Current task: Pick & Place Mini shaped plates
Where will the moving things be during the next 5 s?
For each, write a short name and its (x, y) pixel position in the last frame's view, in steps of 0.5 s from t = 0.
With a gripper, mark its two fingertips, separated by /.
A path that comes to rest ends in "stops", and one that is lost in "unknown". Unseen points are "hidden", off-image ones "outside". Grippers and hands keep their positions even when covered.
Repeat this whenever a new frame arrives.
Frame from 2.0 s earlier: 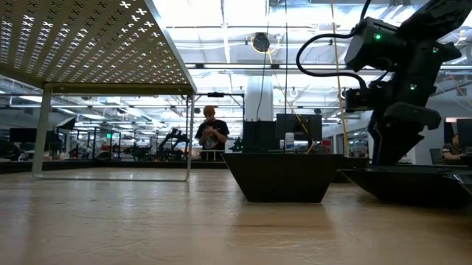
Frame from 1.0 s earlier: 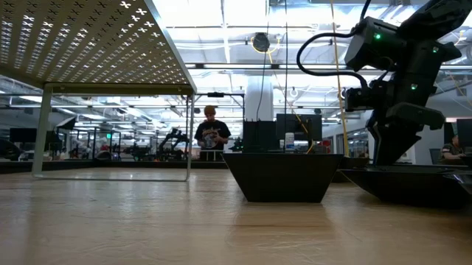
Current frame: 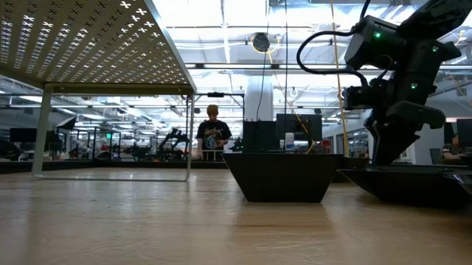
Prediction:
small black square cup: hidden (372, 165) (362, 157) (341, 141) (309, 110) (271, 71) (233, 32) (214, 20) (215, 25) (215, 26) hidden
robot's left gripper: (131, 26)/(126, 20) (131, 26)/(126, 20) (132, 25)/(127, 19) (132, 25)/(127, 19) (132, 25)/(126, 19) (132, 25)/(127, 18) (140, 3)/outside (176, 43)/(174, 38) (195, 35)/(196, 26) (198, 33)/(199, 27) (196, 20)/(196, 20)
robot's right gripper: (377, 169)/(377, 169) (368, 153)/(368, 153) (358, 141)/(358, 141) (339, 128)/(339, 128) (300, 88)/(300, 88) (268, 39)/(268, 39) (243, 15)/(243, 15) (224, 10)/(224, 10) (226, 18)/(226, 18) (226, 17)/(226, 17) (223, 12)/(224, 12)

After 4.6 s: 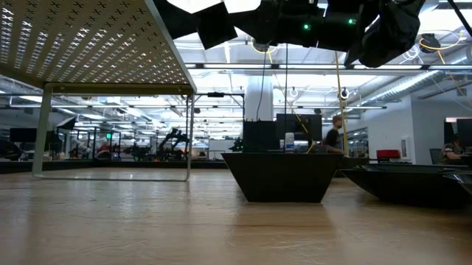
robot's left gripper: (198, 31)/(199, 26) (192, 11)/(192, 11) outside outside outside outside outside (82, 17)/(66, 6) (112, 7)/outside (127, 27)/(121, 19) (130, 34)/(124, 27)
robot's right gripper: (227, 17)/(227, 17) (222, 12)/(223, 13) (217, 22)/(220, 23) (217, 26)/(221, 28) (217, 25)/(221, 27) (217, 26)/(221, 28) (225, 50)/(231, 52) (273, 98)/(277, 101) (309, 142)/(310, 144) (323, 154)/(326, 155) (329, 166)/(331, 166)

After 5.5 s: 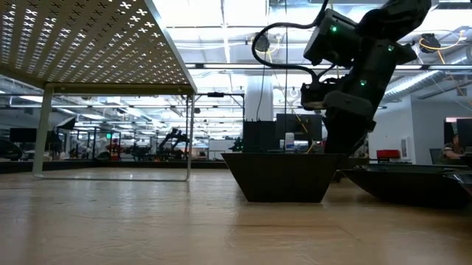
small black square cup: hidden hidden (334, 170) (329, 169) (265, 113) (235, 80) (224, 68) (226, 68) (224, 69) hidden hidden
robot's left gripper: (130, 34)/(124, 27) (130, 34)/(124, 27) (130, 34)/(124, 27) (130, 34)/(124, 27) (135, 36)/(130, 29) (170, 57)/(169, 48) (202, 59)/(204, 49) (212, 66)/(216, 62) (213, 64)/(215, 62) (214, 61)/(214, 61) (181, 20)/(181, 20)
robot's right gripper: (325, 169)/(329, 171) (327, 170)/(332, 172) (330, 171)/(331, 172) (323, 161)/(323, 161) (265, 101)/(265, 101) (232, 59)/(232, 59) (232, 58)/(232, 58) (232, 58)/(232, 58) (232, 58)/(232, 58) (232, 58)/(232, 58) (230, 52)/(233, 56)

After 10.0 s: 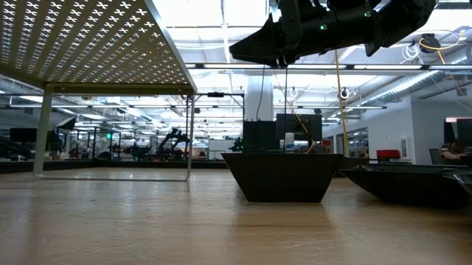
shallow black plate: (339, 166) (339, 166) (339, 166) (339, 166) (339, 166) (339, 166) (340, 166) (345, 166) (350, 166) (358, 166) (359, 166)
robot's left gripper: outside outside outside outside outside (102, 5)/outside (105, 11)/outside stops
robot's right gripper: (230, 51)/(233, 56) (230, 51)/(233, 56) (230, 51)/(233, 56) (230, 53)/(233, 58) (243, 89)/(247, 94) (305, 150)/(302, 147) (310, 156)/(308, 151) (317, 162)/(322, 161) (317, 161)/(324, 161) (318, 167)/(325, 167) (316, 166)/(323, 166)

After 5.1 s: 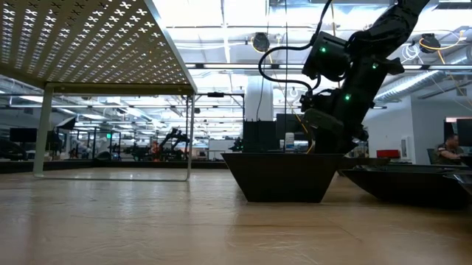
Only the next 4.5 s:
small black square cup: hidden hidden hidden hidden hidden hidden (297, 142) (270, 106) (244, 58) (240, 41)
robot's left gripper: (105, 11)/outside (105, 11)/outside (105, 11)/outside (105, 11)/outside (105, 10)/outside (105, 10)/outside (105, 10)/outside (105, 10)/outside (106, 7)/outside outside
robot's right gripper: (316, 166)/(323, 166) (316, 167)/(324, 167) (316, 171)/(323, 171) (317, 171)/(322, 171) (318, 170)/(319, 170) (315, 160)/(315, 160) (305, 129)/(306, 129) (272, 93)/(273, 93) (245, 53)/(245, 53) (245, 32)/(245, 32)

